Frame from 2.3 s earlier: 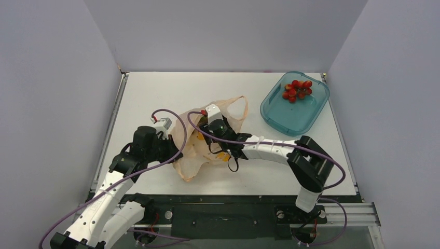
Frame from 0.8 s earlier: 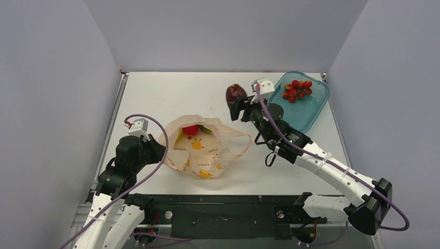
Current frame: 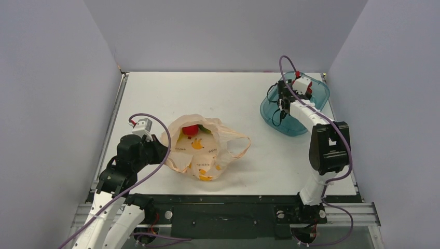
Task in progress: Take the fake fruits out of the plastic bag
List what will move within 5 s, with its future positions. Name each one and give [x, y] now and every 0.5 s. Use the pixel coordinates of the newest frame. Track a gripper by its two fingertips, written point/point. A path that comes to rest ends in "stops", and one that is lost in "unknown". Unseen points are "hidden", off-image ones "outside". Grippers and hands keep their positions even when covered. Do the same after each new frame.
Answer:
translucent orange plastic bag: [201, 147] [201, 147] [201, 147] [201, 148] [201, 151] [200, 152] [197, 157] [193, 161] [204, 146] [198, 153] [194, 157]
bright red round fruit: [190, 129] [190, 129] [190, 129] [191, 130] [192, 134] hidden hidden hidden [189, 135] [197, 150] [201, 157]
green and orange mango: [203, 129] [203, 129] [203, 129] [203, 129] [204, 131] hidden hidden hidden [198, 131] [197, 134] [197, 136]
yellow starfruit: [179, 136] [179, 136] [179, 136] [179, 136] hidden hidden hidden hidden hidden [183, 156] [184, 157]
robot's left gripper: [169, 149]/[169, 149] [170, 150]/[170, 150] [172, 150]/[172, 150] [172, 151]/[172, 151] [170, 162]/[170, 162] [166, 167]/[166, 167] [162, 172]/[162, 172] [153, 175]/[153, 175] [183, 137]/[183, 137] [168, 157]/[168, 157] [164, 180]/[164, 180]
robot's right gripper: [288, 103]/[299, 109] [293, 101]/[304, 107] [288, 101]/[302, 107] [247, 92]/[264, 94] [205, 138]/[214, 130] [192, 158]/[195, 155] [181, 173]/[185, 169] [178, 154]/[189, 148] [190, 145]/[202, 142] [189, 145]/[201, 142] [192, 146]/[205, 141]

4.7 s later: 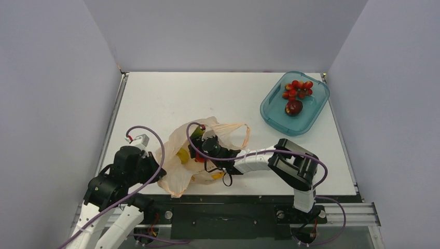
translucent orange plastic bag: [196, 156] [194, 159] [196, 160] [198, 159] [199, 158] [201, 156] [202, 155] [203, 149] [204, 150] [205, 154] [206, 154]
bright red round fruit: [200, 156] [201, 158] hidden hidden hidden hidden [204, 166] [200, 156] [203, 139] [227, 118] [272, 96]
green and orange mango: [197, 136] [195, 142] hidden [193, 146] [193, 146] [195, 147] [197, 145] [199, 144] stops
robot's left gripper: [165, 172]/[165, 172] [163, 182]/[163, 182] [166, 174]/[166, 174] [169, 171]/[169, 171] [171, 170]/[171, 170] [171, 168]/[171, 168] [170, 164]/[170, 164] stops
robot's right gripper: [190, 145]/[202, 142] [187, 152]/[199, 146] [192, 180]/[194, 178] [191, 161]/[203, 154] [196, 155]/[210, 148] [197, 159]/[210, 153] [196, 164]/[207, 156] [191, 163]/[200, 154] [197, 140]/[208, 132] [214, 111]/[228, 107] [275, 85]/[288, 94]

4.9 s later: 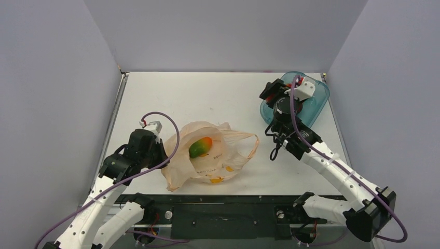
translucent orange plastic bag: [206, 154] [206, 154] [206, 154] [206, 155] [205, 160] [203, 162] [204, 159] [202, 151] [198, 146] [197, 144] [201, 142]
bright red round fruit: [272, 96] hidden [276, 113] hidden [276, 110] stops
green and orange mango: [200, 147] [200, 147] [200, 147] [200, 147] [200, 147] [200, 149] [198, 149] hidden hidden [190, 140] [193, 131]
robot's left gripper: [169, 161]/[169, 161] [169, 161]/[169, 161] [169, 161]/[169, 161] [169, 161]/[169, 161] [171, 165]/[171, 165] [169, 173]/[169, 173] [174, 170]/[174, 170] [177, 168]/[177, 168] [179, 167]/[179, 167] [178, 168]/[178, 168] [174, 165]/[174, 165]
robot's right gripper: [269, 84]/[283, 91] [283, 101]/[295, 108] [277, 97]/[293, 105] [254, 91]/[270, 96] [217, 117]/[231, 111] [201, 161]/[205, 158] [199, 150]/[208, 147] [189, 139]/[206, 140] [174, 136]/[191, 135] [188, 137]/[195, 136] [189, 141]/[196, 139]

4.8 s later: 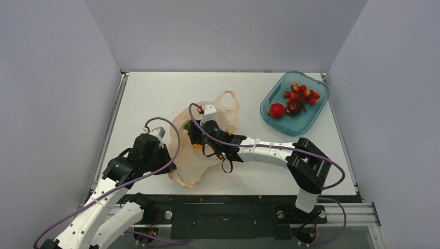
translucent orange plastic bag: [200, 141] [201, 143] [202, 144] [204, 145] [205, 145] [206, 146] [205, 147] [205, 149] [204, 156] stops
green and orange mango: [192, 129] [194, 136] [197, 135] [227, 110] [287, 92] hidden hidden [292, 121] stops
robot's left gripper: [175, 167]/[175, 167] [172, 160]/[172, 160] [170, 159]/[170, 159] [169, 159]/[169, 159] [170, 159]/[170, 159] [171, 160]/[171, 160] [172, 161]/[177, 161] [166, 151]/[172, 151] [163, 149]/[172, 148] [157, 143]/[163, 141] [176, 148]/[179, 146]
robot's right gripper: [190, 132]/[197, 131] [194, 151]/[200, 149] [202, 143]/[208, 139] [229, 116]/[237, 114] [282, 105]/[288, 110] [284, 110]/[295, 119] [257, 104]/[272, 109] [204, 148]/[212, 143] [184, 183]/[187, 179] [191, 161]/[197, 158] [182, 164]/[186, 162]

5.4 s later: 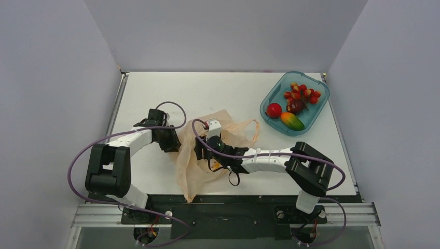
translucent orange plastic bag: [209, 151] [209, 150] [207, 148] [205, 144] [206, 145] [203, 143] stops
yellow starfruit: hidden hidden hidden hidden [200, 134] [220, 135] hidden hidden hidden [283, 102] [283, 102]
robot's left gripper: [179, 150]/[182, 148] [179, 151]/[182, 149] [181, 151]/[184, 150] [183, 153]/[185, 152] [180, 151]/[182, 151] [167, 139]/[170, 137] [154, 122]/[159, 120] [162, 128]/[167, 127] [158, 130]/[165, 128] [151, 123]/[162, 120] [148, 113]/[166, 110]
robot's right gripper: [195, 149]/[205, 146] [203, 148]/[214, 146] [189, 147]/[202, 144] [187, 142]/[193, 141] [201, 137]/[206, 136] [221, 140]/[226, 138] [261, 110]/[267, 111] [291, 99]/[296, 101] [285, 93]/[289, 95] [281, 90]/[293, 95] [268, 96]/[283, 101]

